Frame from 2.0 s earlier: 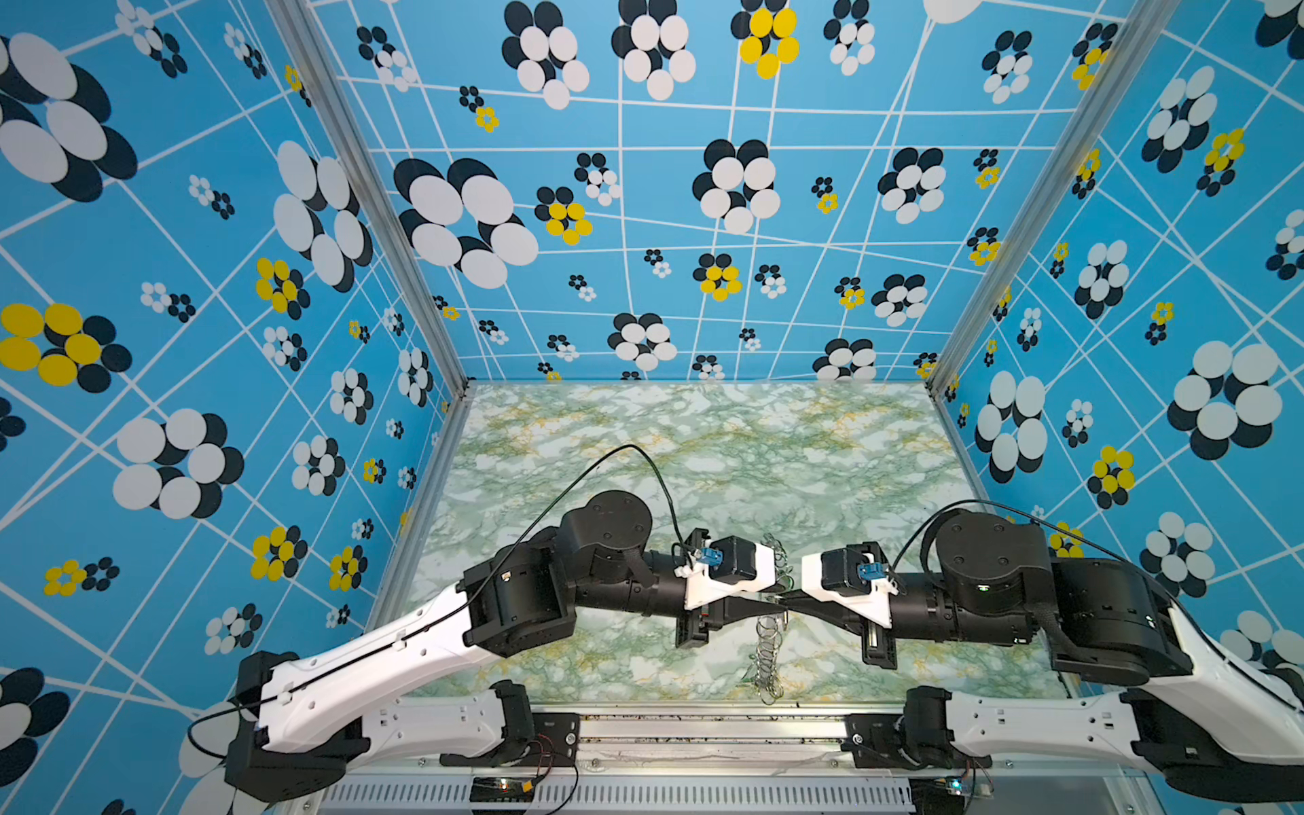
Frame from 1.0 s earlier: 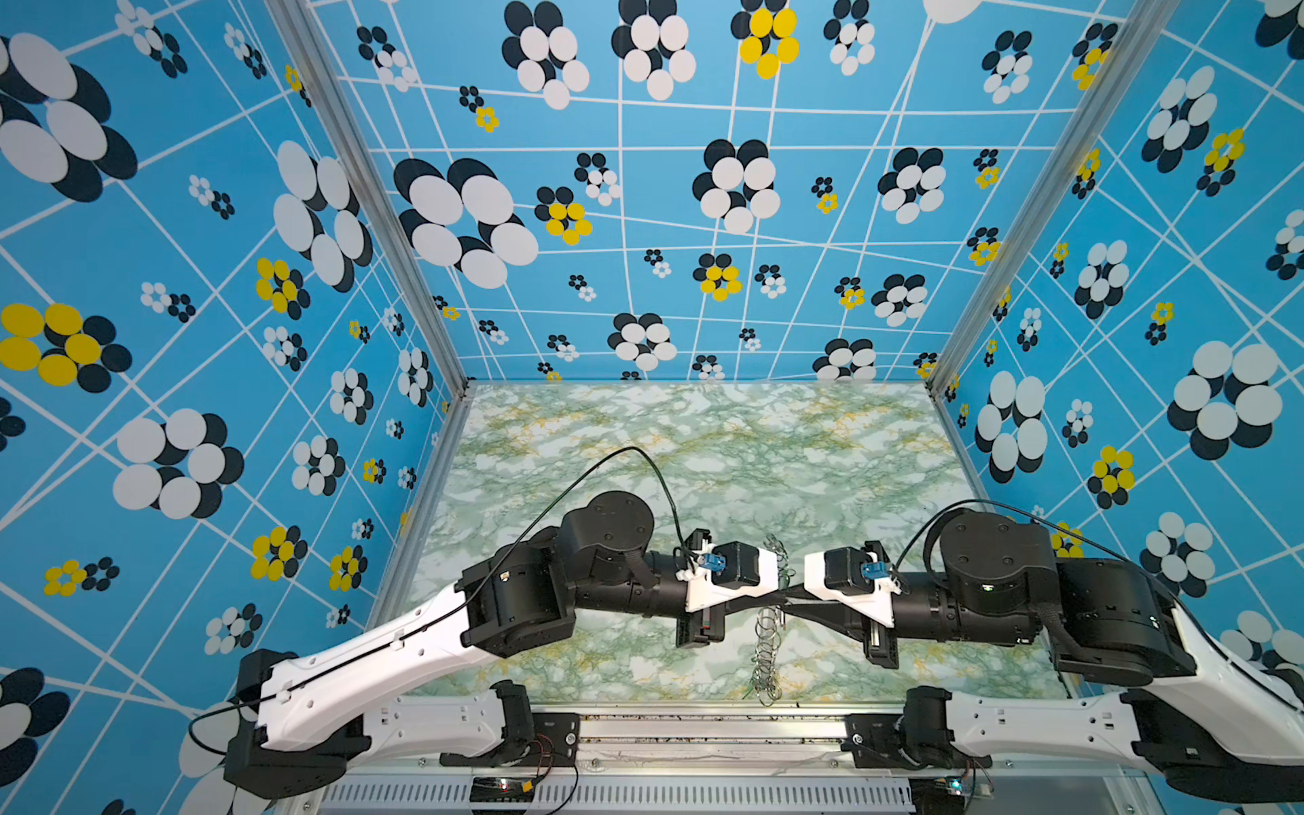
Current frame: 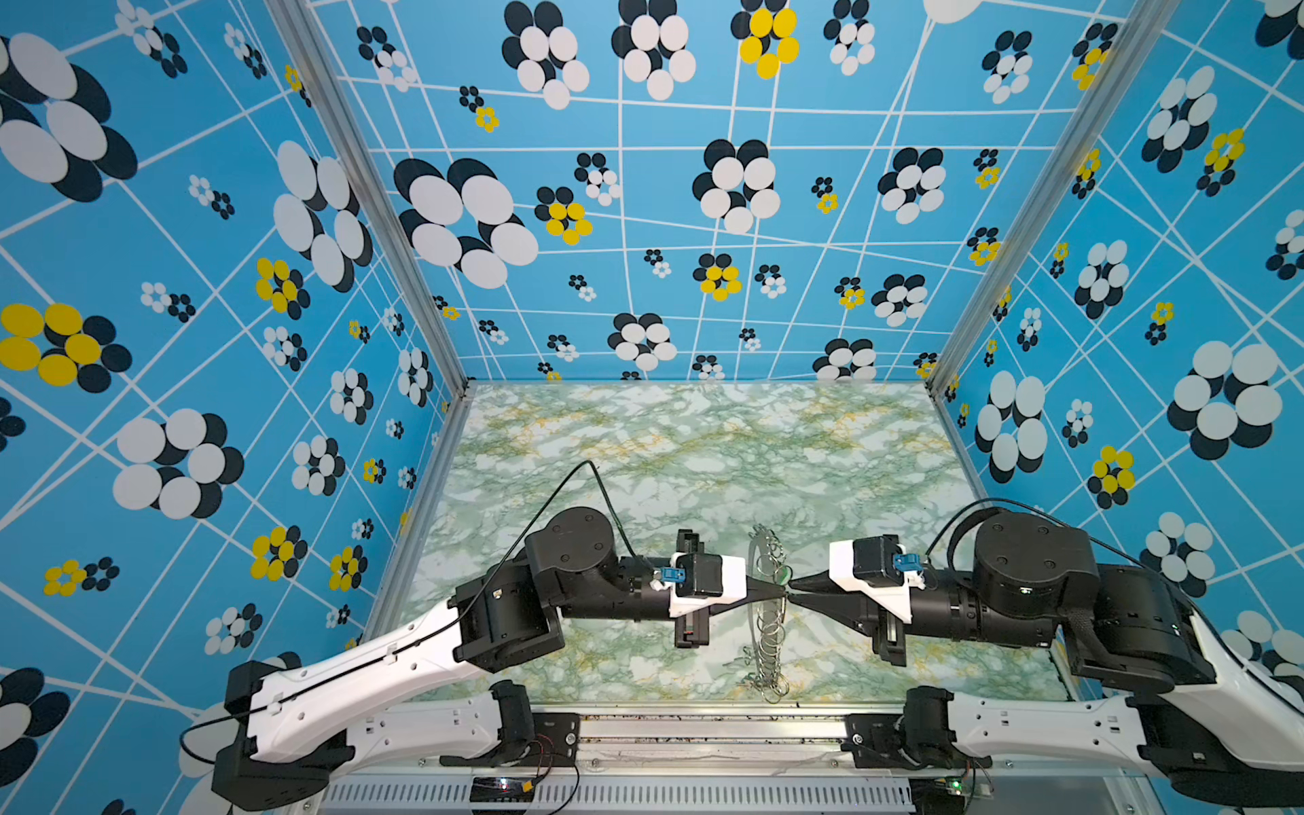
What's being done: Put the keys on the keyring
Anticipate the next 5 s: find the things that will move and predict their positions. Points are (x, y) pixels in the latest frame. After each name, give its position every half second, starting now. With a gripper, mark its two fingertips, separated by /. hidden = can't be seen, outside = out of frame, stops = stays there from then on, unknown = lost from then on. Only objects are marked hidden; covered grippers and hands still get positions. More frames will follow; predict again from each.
key with green tag: (782, 577) (778, 577) hidden (726, 671) (776, 661) (743, 679) (763, 682) (763, 681) (748, 678) (758, 678) (772, 681)
robot's left gripper: (783, 591)/(783, 593) (782, 585)/(782, 588) (782, 579)/(782, 581) (776, 564)/(777, 566) (776, 564)/(776, 566) (777, 573)/(777, 575) stops

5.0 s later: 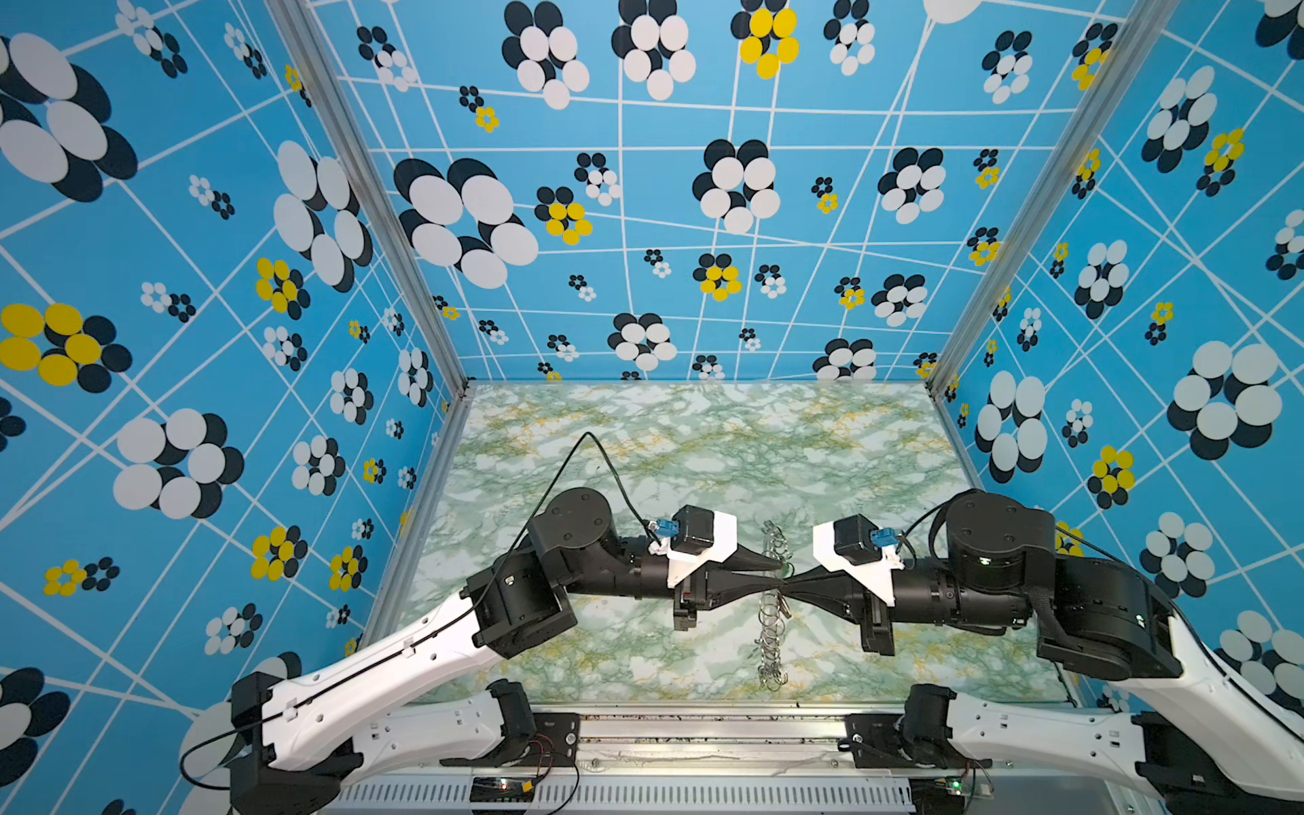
large metal keyring with small rings: (774, 599) (774, 603) (775, 603) (771, 605) (764, 595) (770, 589) (772, 589) (748, 587) (746, 583) (747, 575) (748, 566)
key with green tag: (772, 681) (771, 685) (770, 681) (758, 685) (746, 674) (754, 672) (748, 672) (703, 670) (689, 662) (715, 654) (742, 646)
key with red tag: (782, 605) (785, 607) (788, 607) (782, 608) (778, 597) (782, 587) (784, 583) (778, 585) (770, 581) stops
robot's left gripper: (781, 566)/(782, 582) (788, 578)/(789, 594) (787, 583)/(787, 587) (790, 586)/(790, 588) (779, 574)/(780, 576) (783, 563)/(784, 565) (784, 562)/(784, 564) (784, 563)/(785, 566) (781, 558)/(781, 560) (778, 551)/(778, 554) (777, 547)/(777, 550)

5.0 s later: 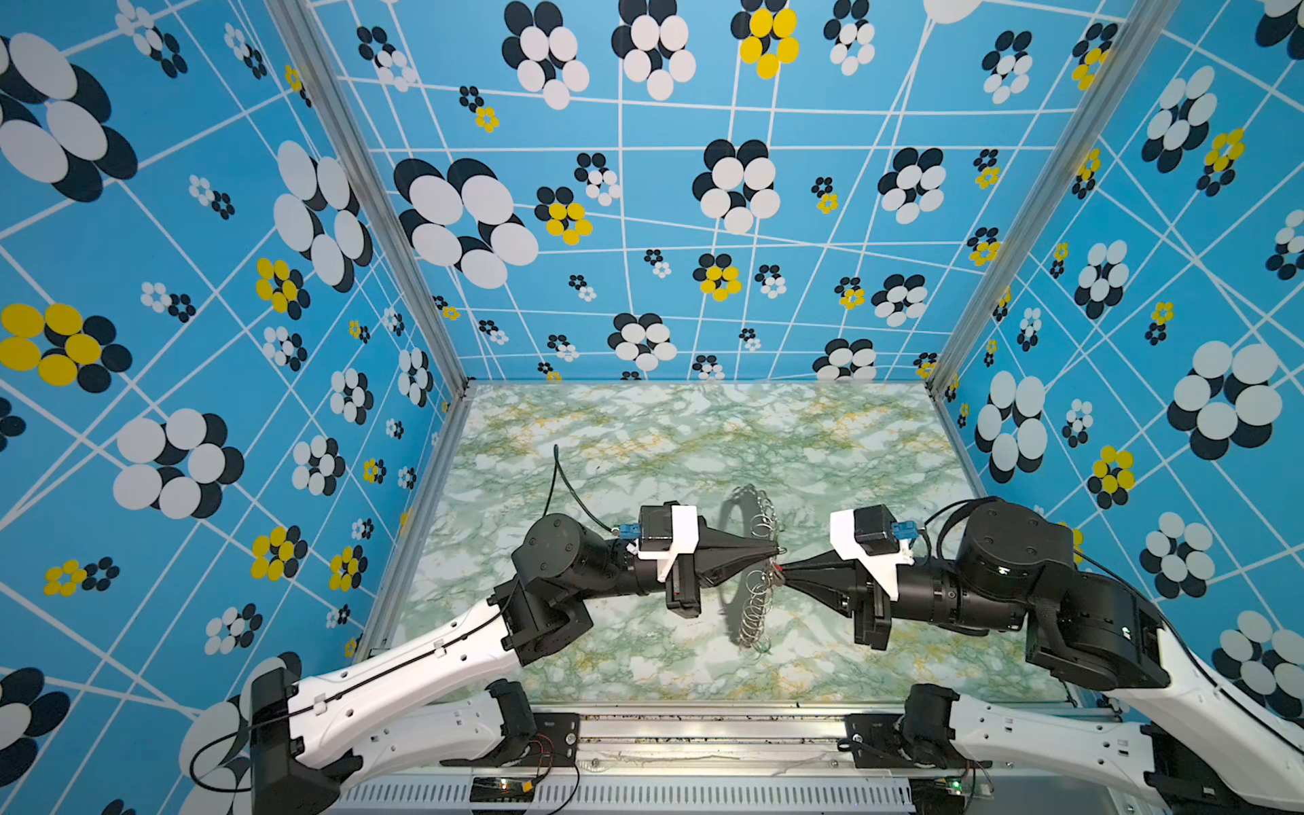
key with green tag: (742, 646) (674, 621) (689, 646) (738, 654) (724, 643) (726, 639) (733, 639) (745, 663) (734, 669) (740, 664) (746, 660)

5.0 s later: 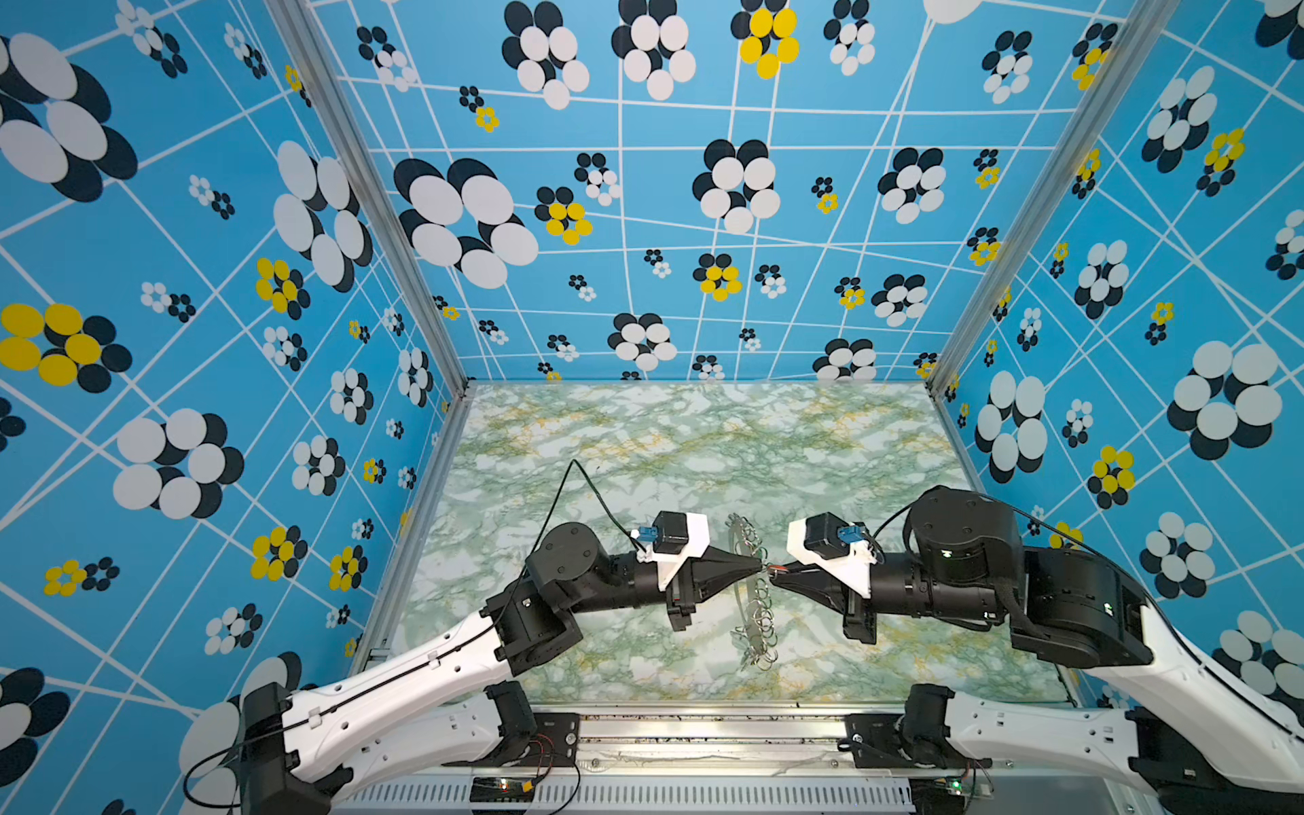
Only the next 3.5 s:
large metal keyring with small rings: (750, 587) (722, 596) stops
key with green tag: (746, 660) (706, 653) (685, 632) (679, 614) stops
key with red tag: (778, 570) (741, 572) (732, 577) (753, 595) (772, 608) stops
robot's left gripper: (760, 564)/(761, 566) (690, 532)/(723, 595) (625, 534)/(673, 577) (606, 528)/(659, 557) (561, 508)/(616, 520) (536, 496)/(589, 503) stops
robot's right gripper: (773, 578)/(773, 577) (747, 585)/(747, 583) (712, 565)/(712, 565) (755, 591)/(756, 589) (782, 558)/(816, 552) (832, 512)/(878, 509) (840, 497)/(887, 495) (844, 494)/(892, 496)

